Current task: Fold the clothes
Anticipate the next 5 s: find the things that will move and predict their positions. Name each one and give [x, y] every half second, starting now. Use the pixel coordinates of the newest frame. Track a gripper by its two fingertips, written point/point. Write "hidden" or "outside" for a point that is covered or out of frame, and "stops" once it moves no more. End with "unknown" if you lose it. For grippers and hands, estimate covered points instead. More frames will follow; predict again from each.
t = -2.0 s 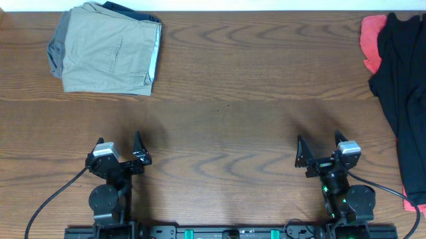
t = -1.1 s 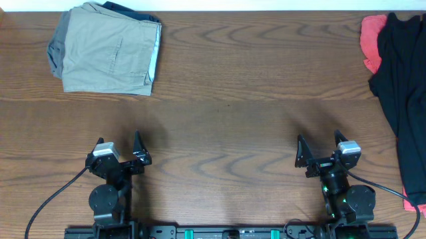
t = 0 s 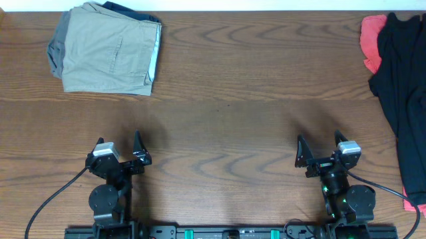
black t-shirt: [407, 100] [407, 100] [407, 100] [407, 100] [407, 100] [407, 100] [407, 100] [407, 100] [407, 100] [412, 97] [399, 86]
robot's right gripper: [300, 136]/[333, 131] [291, 140]/[318, 133] [284, 155]/[290, 141] [299, 117]/[322, 114] [351, 44]/[390, 57] [389, 36]/outside [382, 56]/[409, 60] [384, 60]/[398, 62] [391, 62]/[391, 62] [415, 41]/[415, 41] [403, 18]/[403, 18]

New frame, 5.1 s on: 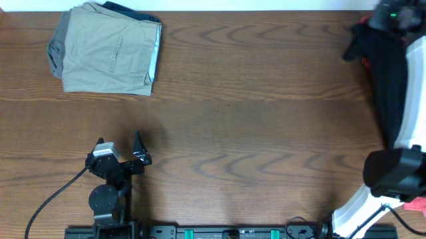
black t-shirt: [395, 83] [294, 83] [230, 102] stops
robot's left gripper: [103, 137]/[137, 131] [103, 137]/[137, 131] [103, 137]/[137, 131] [103, 137]/[137, 131] [103, 137]/[137, 131] [103, 137]/[137, 131] [103, 137]/[137, 131] [138, 135]/[161, 136] [152, 136]/[174, 148] [129, 115]/[162, 126] [135, 152]/[166, 155]
robot's right gripper: [381, 15]/[381, 15] [244, 55]/[244, 55] [214, 82]/[244, 70] [294, 80]/[329, 82] [323, 84]/[361, 94] [320, 121]/[355, 132] [311, 126]/[343, 138] [310, 122]/[341, 136] stops

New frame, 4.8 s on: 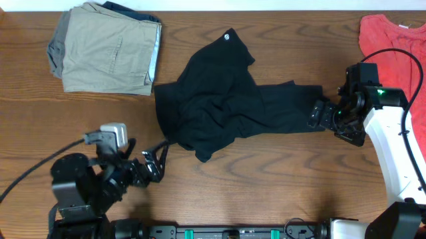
black t-shirt: [230, 101] [230, 101] [230, 101] [230, 101] [230, 101] [230, 101] [230, 101] [230, 101] [228, 102] [224, 108] [223, 110]
robot's left gripper: [134, 137]/[165, 142] [126, 150]/[159, 150] [105, 107]/[142, 105] [89, 123]/[129, 114] [141, 143]/[178, 138] [184, 158]/[213, 153] [203, 161]/[222, 159] [198, 157]/[212, 155] [199, 161]/[200, 161] [185, 166]/[185, 166] [184, 167]/[185, 167]
robot's right gripper: [309, 123]/[341, 137] [309, 123]/[341, 137] [309, 123]/[341, 137] [309, 123]/[341, 137] [309, 123]/[341, 137] [309, 123]/[341, 137] [309, 123]/[341, 137] [309, 123]/[341, 137] [309, 123]/[341, 137] [311, 113]/[343, 127] [310, 108]/[340, 123]

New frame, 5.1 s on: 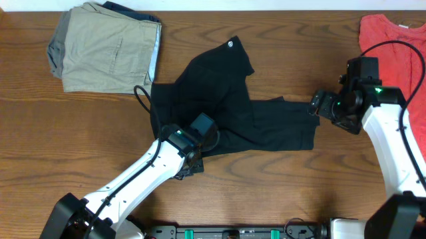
black t-shirt: [223, 110] [223, 110] [223, 110] [223, 110] [230, 106] stops
robot's right gripper: [310, 108]/[339, 122] [305, 116]/[325, 125] [305, 118]/[315, 123] [310, 120]/[310, 120] [327, 65]/[327, 65] [366, 41]/[396, 58] [327, 84]/[354, 102] [290, 127]/[321, 135] [295, 143]/[313, 149] [301, 142]/[304, 143] [303, 141]/[303, 141]

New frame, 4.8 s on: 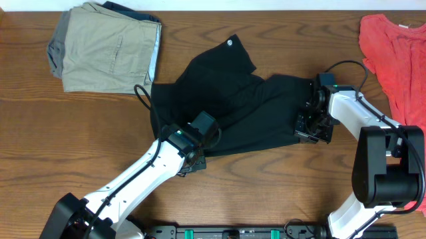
black t-shirt: [232, 105] [232, 109] [234, 112] [235, 113] [235, 114] [239, 118] [242, 121] [244, 127] stops
robot's left gripper: [187, 162]/[188, 162] [170, 171]/[202, 169] [173, 178]/[204, 177] [185, 181]/[212, 181] [198, 182]/[200, 182] [184, 178]/[185, 178] [168, 148]/[169, 148] [179, 144]/[194, 145] [208, 163]/[222, 166] [226, 160]/[241, 163] [222, 162]/[234, 164]
robot's right gripper: [301, 141]/[301, 141] [316, 130]/[316, 130] [336, 129]/[336, 129] [343, 131]/[343, 131] [343, 132]/[343, 132] [349, 126]/[349, 126] [371, 101]/[371, 101] [372, 101]/[372, 101] [372, 98]/[372, 98] [379, 95]/[379, 95] [387, 97]/[387, 97]

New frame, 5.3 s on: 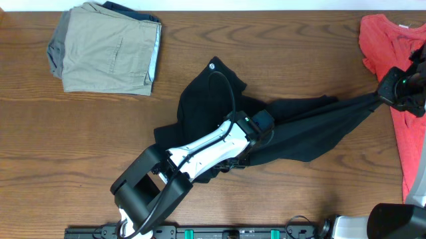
black t-shirt: [247, 126] [247, 126] [247, 126] [250, 125] [255, 124] [258, 116] [264, 84] [269, 46] [257, 63] [254, 86] [254, 106]
robot's left gripper: [221, 161]/[233, 163] [215, 164]/[233, 166] [223, 166]/[224, 166] [216, 155]/[217, 155] [163, 134]/[164, 135] [170, 95]/[171, 95] outside outside [183, 80]/[184, 81] [193, 120]/[194, 120] [182, 181]/[183, 181]
robot's right gripper: [386, 98]/[386, 98] [385, 98]/[385, 98] [384, 98]/[384, 98] [382, 103]/[382, 103] [395, 99]/[395, 99] [389, 73]/[389, 73] [405, 6]/[405, 6] outside [369, 87]/[369, 87] [375, 114]/[375, 114] [384, 143]/[384, 143]

